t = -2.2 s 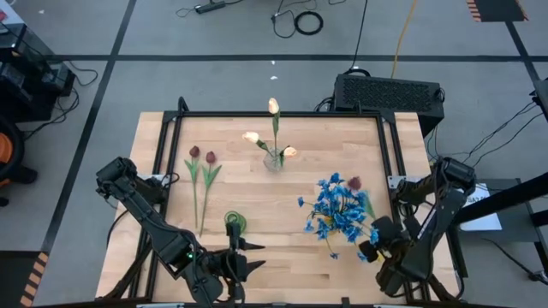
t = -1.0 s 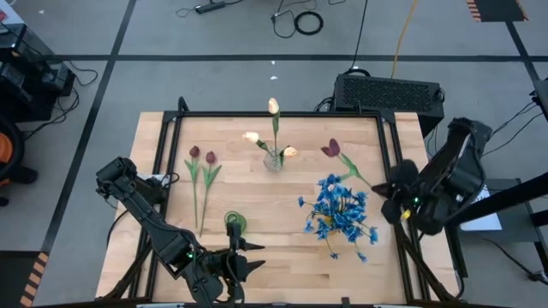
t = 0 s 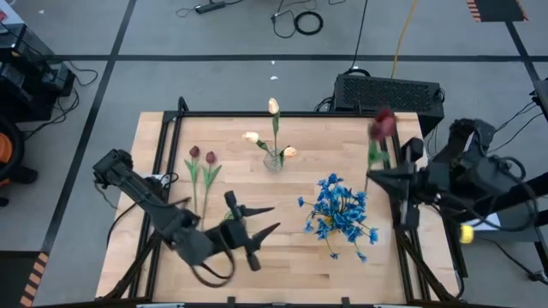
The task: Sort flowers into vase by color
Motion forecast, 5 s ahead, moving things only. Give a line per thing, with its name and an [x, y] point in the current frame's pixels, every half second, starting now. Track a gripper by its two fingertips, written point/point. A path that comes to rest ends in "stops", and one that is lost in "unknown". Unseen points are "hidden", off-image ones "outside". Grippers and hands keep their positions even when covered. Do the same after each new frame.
dark red tulip: [377, 147] [338, 211] [300, 227] [284, 228] [278, 230] [277, 230] [261, 232] [229, 192] [229, 193] stops
robot's left gripper: [275, 206]/[281, 221] [280, 227]/[281, 251] [270, 224]/[274, 253] [275, 215]/[279, 241] [275, 222]/[278, 237] [276, 227]/[277, 232] [260, 226]/[260, 227] [229, 200]/[229, 201] [235, 207]/[235, 208] [236, 209]/[236, 210] [233, 205]/[234, 206]
robot's right gripper: [367, 171]/[367, 171] [319, 221]/[319, 221] [281, 231]/[281, 231] [271, 226]/[271, 226] [269, 228]/[269, 228] [269, 228]/[269, 228] [272, 224]/[274, 216] [315, 249]/[321, 227] [342, 265]/[347, 245] [341, 260]/[348, 241] [340, 259]/[347, 240]

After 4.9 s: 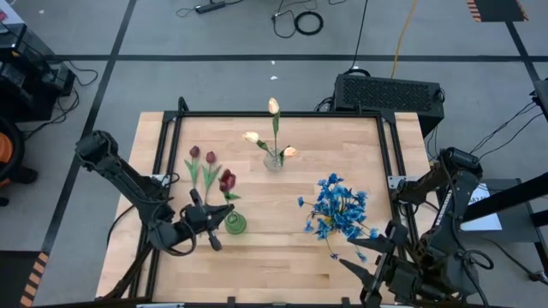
dark red tulip: [229, 194] [236, 204] [242, 211] [243, 210] [238, 204] [242, 204] stops
robot's left gripper: [234, 206]/[235, 207] [237, 215]/[237, 216] [240, 218]/[240, 218] [238, 214]/[239, 215] [238, 211]/[239, 216] [234, 213]/[235, 219] [219, 187]/[221, 192] [207, 153]/[211, 157] [213, 174]/[216, 176] [209, 186]/[213, 188] [206, 191]/[211, 194]
robot's right gripper: [340, 259]/[347, 240] [340, 259]/[347, 240] [338, 257]/[345, 238] [338, 257]/[345, 239] [338, 257]/[345, 239] [338, 257]/[345, 238] [338, 255]/[346, 237] [338, 247]/[346, 231] [335, 243]/[344, 227] stops

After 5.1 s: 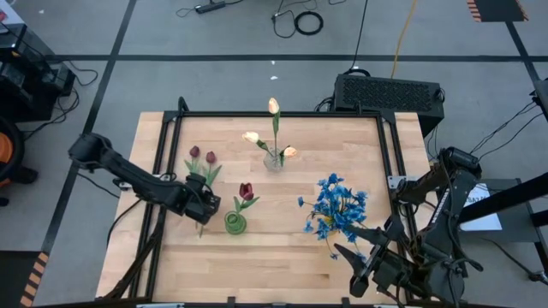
dark red tulip: [207, 187] [207, 187] [210, 188] [207, 187] [207, 168] [204, 152] [205, 143] [203, 161] [210, 168] [201, 157] [201, 186]
robot's left gripper: [204, 191]/[210, 194] [200, 193]/[208, 197] [204, 196]/[205, 197] [203, 194]/[203, 194] [202, 179]/[202, 179] [199, 163]/[199, 163] [199, 154]/[199, 154] [195, 175]/[195, 175] [206, 189]/[206, 189] [207, 178]/[207, 178] [221, 194]/[221, 194]
robot's right gripper: [335, 243]/[344, 227] [335, 243]/[344, 227] [334, 242]/[343, 226] [334, 242]/[343, 226] [334, 242]/[343, 226] [331, 250]/[338, 232] [329, 257]/[336, 239] stops

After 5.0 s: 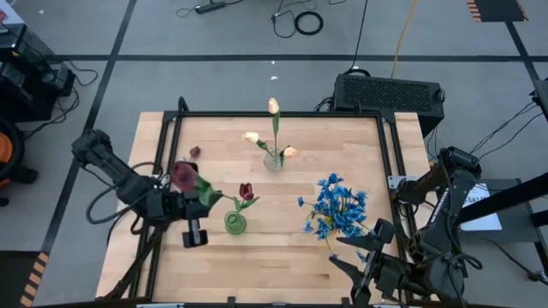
dark red tulip: [201, 186] [194, 199] [201, 209] [221, 213] [233, 213] [241, 212] [248, 211] [244, 210] stops
robot's left gripper: [221, 194]/[221, 194] [212, 209]/[212, 209] [209, 214]/[209, 214] [223, 216]/[223, 216] [230, 220]/[230, 220] [239, 221]/[239, 221] [240, 217]/[241, 221] [234, 218]/[236, 225] [216, 203]/[218, 209] [203, 178]/[207, 183] [202, 156]/[206, 162]
robot's right gripper: [330, 257]/[336, 239] [332, 260]/[338, 241] [332, 260]/[338, 241] [331, 259]/[337, 241] [331, 260]/[337, 241] [331, 260]/[337, 241] [331, 259]/[337, 241] [331, 259]/[337, 241] [326, 254]/[332, 236] [323, 249]/[330, 231] [321, 245]/[328, 229]

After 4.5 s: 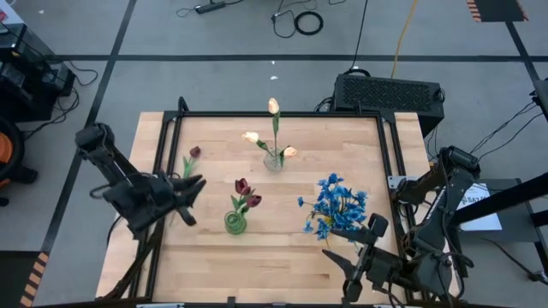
robot's left gripper: [203, 178]/[207, 183] [202, 156]/[206, 162] [214, 139]/[219, 146] [208, 92]/[214, 96] [200, 96]/[206, 98] [192, 133]/[197, 136] [182, 157]/[187, 159] [185, 169]/[191, 173] [179, 175]/[189, 180] [180, 180]/[189, 184] [184, 181]/[186, 182]
robot's right gripper: [323, 249]/[330, 231] [321, 245]/[328, 229] [320, 225]/[328, 211] [321, 220]/[328, 208] [323, 217]/[330, 205] [323, 217]/[330, 205] [322, 221]/[328, 209] stops

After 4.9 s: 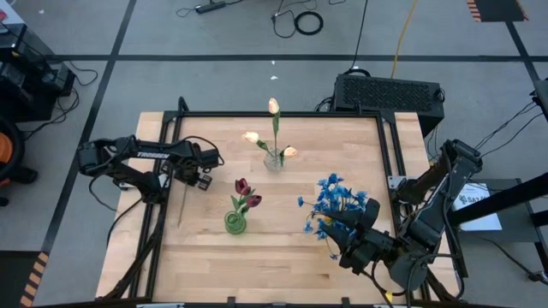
dark red tulip: [188, 178] [191, 158] [195, 131] [213, 127] [207, 140] [225, 175] [236, 187] [245, 195] [267, 204] [258, 219] [253, 225]
robot's left gripper: [183, 181]/[186, 183] [189, 171]/[190, 172] [193, 134]/[194, 134] [219, 126]/[220, 127] [217, 142]/[217, 143] [243, 177]/[243, 178] [254, 188]/[254, 189] [257, 191]/[256, 199] [253, 206]/[249, 227] [266, 232]/[266, 253] [265, 224]/[269, 245]
robot's right gripper: [321, 225]/[326, 212] [321, 225]/[326, 212] [321, 225]/[326, 212] [303, 229]/[307, 212] [282, 209]/[285, 190] [266, 206]/[270, 180] [267, 203]/[268, 190] [270, 200]/[270, 200] [289, 201]/[289, 201] [292, 218]/[292, 218] [281, 228]/[281, 228]

